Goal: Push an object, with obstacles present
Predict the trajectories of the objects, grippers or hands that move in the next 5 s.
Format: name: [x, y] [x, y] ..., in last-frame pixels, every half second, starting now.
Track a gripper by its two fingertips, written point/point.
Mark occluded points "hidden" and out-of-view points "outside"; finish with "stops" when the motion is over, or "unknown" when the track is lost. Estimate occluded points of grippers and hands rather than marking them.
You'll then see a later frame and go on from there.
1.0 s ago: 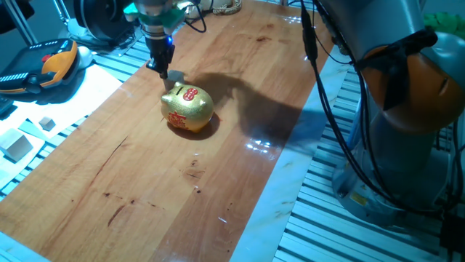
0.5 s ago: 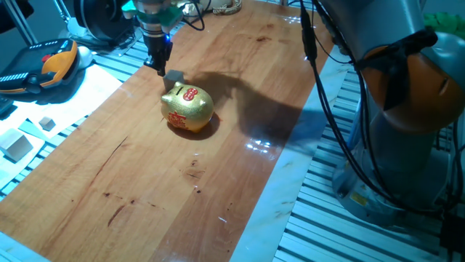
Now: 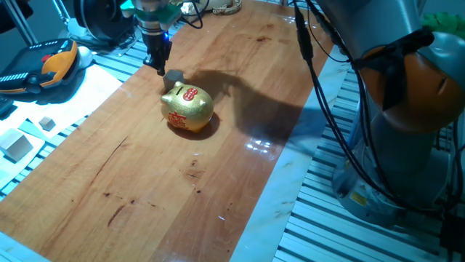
small gray cube: [174, 81] [174, 81] [174, 81] [174, 81] [174, 81] [174, 81] [176, 81] [181, 82] [186, 82] [190, 83] [193, 84]
gripper: [159, 73]/[159, 73] [159, 73]/[159, 73] [158, 71]/[158, 71] [155, 67]/[155, 67] [156, 71]/[156, 71] [159, 72]/[159, 72] [163, 75]/[163, 75] [168, 77]/[168, 77] [173, 77]/[173, 77] [178, 79]/[178, 79] [181, 81]/[181, 81]

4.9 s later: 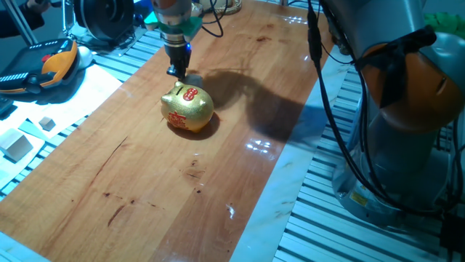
small gray cube: [193, 84] [193, 84] [193, 84] [194, 84] [197, 85] [202, 87] [205, 87] stops
gripper: [181, 81]/[181, 81] [181, 80]/[181, 80] [181, 80]/[181, 80] [181, 80]/[181, 80] [182, 79]/[182, 79] [190, 80]/[190, 80] [192, 82]/[192, 82] [196, 81]/[196, 81] [196, 82]/[196, 82] [193, 80]/[193, 80] [187, 70]/[187, 70]

